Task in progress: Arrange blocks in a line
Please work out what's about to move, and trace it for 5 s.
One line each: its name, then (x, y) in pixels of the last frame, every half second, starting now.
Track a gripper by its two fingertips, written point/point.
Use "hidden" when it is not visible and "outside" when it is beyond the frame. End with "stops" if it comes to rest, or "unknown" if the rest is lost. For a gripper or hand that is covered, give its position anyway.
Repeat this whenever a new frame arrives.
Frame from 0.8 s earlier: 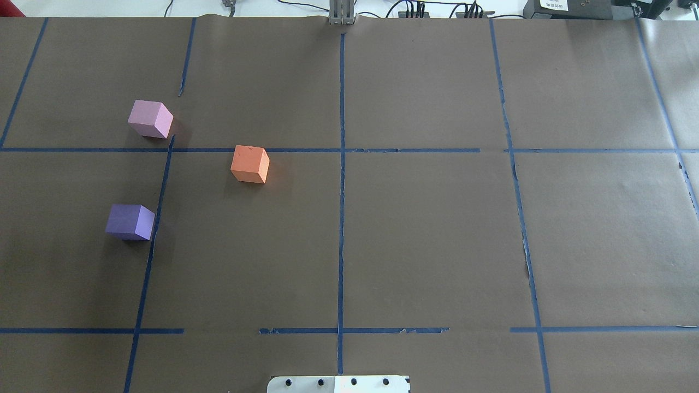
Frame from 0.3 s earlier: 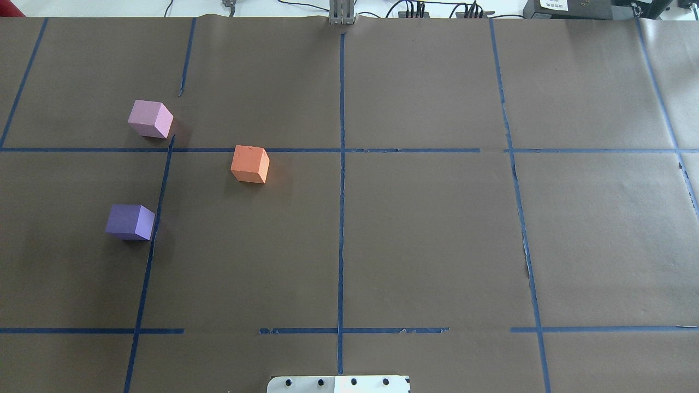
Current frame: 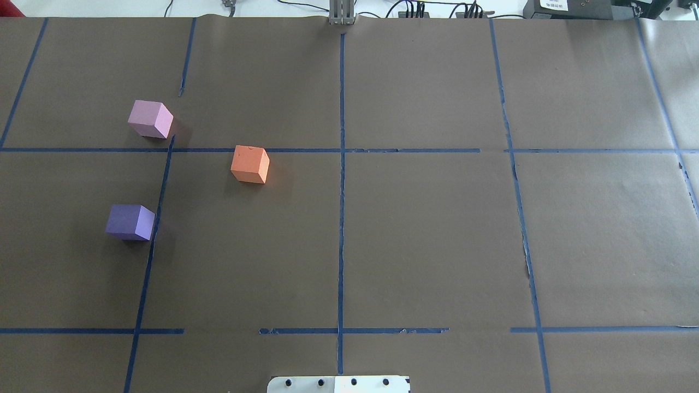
orange block: (250, 164) (250, 164) (250, 164) (250, 164) (250, 164) (246, 161) (198, 162) (154, 168) (140, 171) stops
black robot gripper: outside (164, 114)/(120, 110) (233, 138)/(188, 136) (263, 152)/(219, 152) (271, 163)/(231, 162) (266, 164)/(230, 162) (214, 164)/(180, 162) (169, 170)/(136, 168) (156, 173)/(121, 171) (140, 152)/(97, 153) (75, 111)/(28, 109)

